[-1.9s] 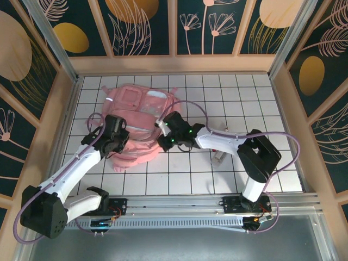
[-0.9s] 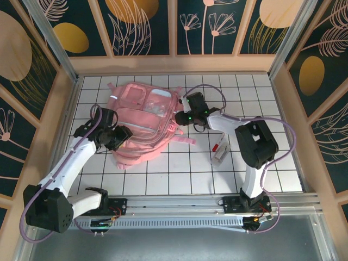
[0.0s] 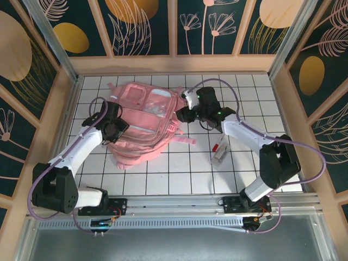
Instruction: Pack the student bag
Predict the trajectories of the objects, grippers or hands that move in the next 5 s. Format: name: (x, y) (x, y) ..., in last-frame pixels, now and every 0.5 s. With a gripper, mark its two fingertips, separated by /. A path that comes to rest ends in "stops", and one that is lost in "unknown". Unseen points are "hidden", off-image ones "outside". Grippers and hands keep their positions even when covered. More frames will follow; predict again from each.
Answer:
pink backpack: (142, 123) (142, 123) (145, 123) (147, 123) (147, 123) (147, 123) (147, 124) (147, 124) (147, 125) (148, 129) (142, 129)
robot's left gripper: (117, 135)/(124, 127) (115, 135)/(120, 127) (121, 126)/(121, 126) (124, 128)/(124, 128) (125, 128)/(125, 128) (126, 129)/(126, 129) (126, 131)/(126, 130) (126, 131)/(126, 131) (126, 131)/(126, 131) (124, 138)/(124, 138) (120, 136)/(120, 136)
robot's right gripper: (177, 113)/(182, 110) (177, 116)/(183, 112) (169, 129)/(170, 122) (168, 136)/(167, 128) (167, 137)/(166, 129) (167, 131)/(168, 123) (167, 137)/(167, 130) (167, 138)/(167, 137) (166, 139)/(165, 138) (160, 150)/(160, 150) (156, 146)/(157, 146)

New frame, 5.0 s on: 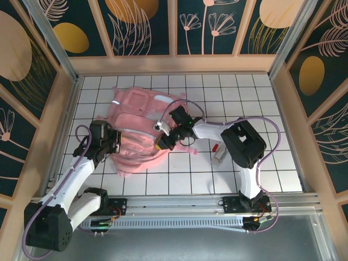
pink backpack: (142, 129) (129, 123) (133, 127) (136, 129) (136, 130) (136, 130) (136, 130) (138, 130) (141, 131) stops
robot's left gripper: (120, 136)/(120, 136) (123, 140)/(123, 140) (124, 142)/(124, 142) (123, 144)/(123, 144) (123, 144)/(123, 144) (122, 143)/(122, 143) (123, 144)/(123, 144) (124, 145)/(124, 145) (124, 144)/(124, 144) (129, 140)/(133, 133) (149, 156)/(156, 152)
robot's right gripper: (156, 146)/(156, 146) (158, 125)/(158, 125) (163, 133)/(163, 133) (162, 143)/(162, 143) (158, 146)/(158, 145) (155, 144)/(155, 144) (158, 147)/(158, 147) (160, 148)/(160, 148) (157, 154)/(158, 153) (152, 148)/(155, 149) (167, 134)/(176, 135)

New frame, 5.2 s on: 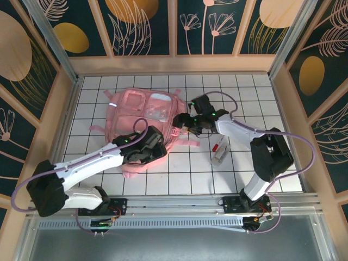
pink backpack: (141, 129) (141, 129) (141, 129) (141, 126) (142, 125) stops
robot's left gripper: (155, 155)/(163, 152) (151, 150)/(160, 146) (149, 152)/(156, 148) (152, 146)/(158, 144) (153, 141)/(153, 141) (151, 139)/(157, 138) (156, 142)/(163, 141) (153, 141)/(162, 139) (150, 139)/(157, 138) (154, 137)/(154, 137) (154, 137)/(154, 137)
robot's right gripper: (174, 126)/(185, 130) (163, 131)/(171, 136) (158, 137)/(164, 141) (155, 135)/(162, 140) (159, 136)/(159, 136) (160, 130)/(166, 135) (161, 127)/(167, 131) (159, 129)/(159, 129) (157, 127)/(157, 127) (156, 124)/(156, 125) (160, 123)/(160, 123)

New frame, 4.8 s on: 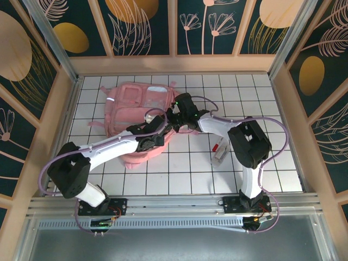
pink backpack: (140, 122) (144, 122) (148, 122) (151, 121) (154, 119) (154, 119) (154, 119) (154, 119) (154, 118) (155, 118) (158, 118)
robot's left gripper: (155, 137)/(155, 137) (145, 140)/(145, 140) (153, 140)/(153, 140) (159, 139)/(159, 139) (142, 140)/(142, 140) (152, 145)/(153, 145) (147, 139)/(159, 143) (144, 138)/(155, 142) (150, 140)/(154, 142) (154, 142)/(154, 143) (147, 143)/(147, 143)
robot's right gripper: (157, 124)/(157, 124) (166, 124)/(166, 124) (176, 117)/(182, 123) (164, 127)/(170, 134) (171, 127)/(172, 127) (176, 124)/(182, 131) (168, 129)/(173, 135) (169, 130)/(169, 131) (169, 128)/(169, 129) (170, 125)/(170, 126) (179, 122)/(179, 123)

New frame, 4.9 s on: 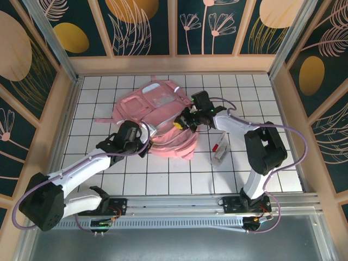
pink backpack: (157, 119) (162, 117) (162, 117) (162, 116) (162, 116) (162, 115) (163, 115) (164, 117) (165, 118) stops
robot's left gripper: (151, 141)/(151, 141) (141, 141)/(144, 143) (149, 132)/(156, 142) (155, 132)/(158, 139) (158, 133)/(159, 137) (158, 128)/(161, 134) (160, 129)/(160, 129) (152, 127)/(152, 127) (150, 119)/(160, 135) (161, 120)/(168, 133) (167, 123)/(167, 123)
robot's right gripper: (175, 124)/(175, 125) (180, 121)/(182, 125) (173, 126)/(177, 131) (174, 128)/(174, 128) (172, 123)/(172, 123) (172, 121)/(172, 121) (173, 119)/(173, 119) (175, 120)/(175, 120) (173, 123)/(173, 123) (172, 124)/(172, 124) (196, 123)/(204, 130)

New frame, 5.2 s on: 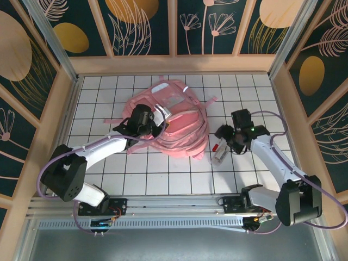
clear plastic case: (221, 154) (220, 154) (220, 153) (222, 152) (193, 136) (186, 131) (179, 126) (175, 122) stops
white marker with red cap: (220, 140) hidden hidden (220, 140) (220, 140) (220, 140) (220, 140) (222, 141) (220, 141) (199, 131) (182, 123)
robot's right gripper: (218, 136)/(231, 146) (215, 151)/(226, 158) (214, 158)/(225, 164) (218, 155)/(225, 160) (187, 133)/(194, 139) (172, 116)/(181, 127) (218, 130)/(227, 139) (219, 142)/(227, 146) (217, 144)/(219, 145) (192, 127)/(193, 129) (172, 122)/(179, 129)

